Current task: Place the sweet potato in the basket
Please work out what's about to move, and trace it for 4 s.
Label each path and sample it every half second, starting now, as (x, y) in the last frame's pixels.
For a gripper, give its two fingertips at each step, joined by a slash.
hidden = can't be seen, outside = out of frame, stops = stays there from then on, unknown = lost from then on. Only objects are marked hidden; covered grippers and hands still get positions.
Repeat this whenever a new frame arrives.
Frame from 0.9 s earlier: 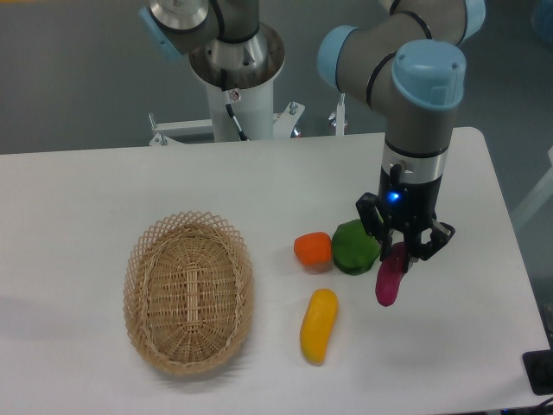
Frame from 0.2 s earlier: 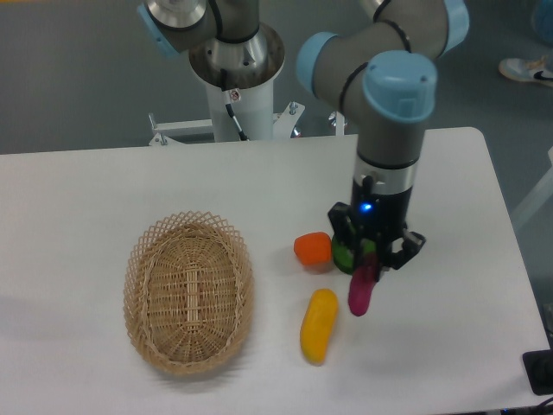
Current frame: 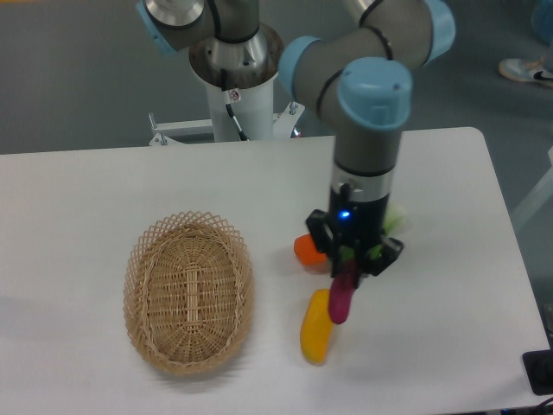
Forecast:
purple sweet potato: (343, 292) (264, 298) (206, 299) (197, 292) (200, 294) stops
gripper: (357, 298)/(342, 292) (271, 319)/(257, 313) (211, 305)/(200, 300) (206, 300)/(197, 293) (203, 303)/(189, 291) (212, 324)/(177, 297) (261, 326)/(212, 309) (337, 301)/(283, 288) (409, 263)/(357, 240)

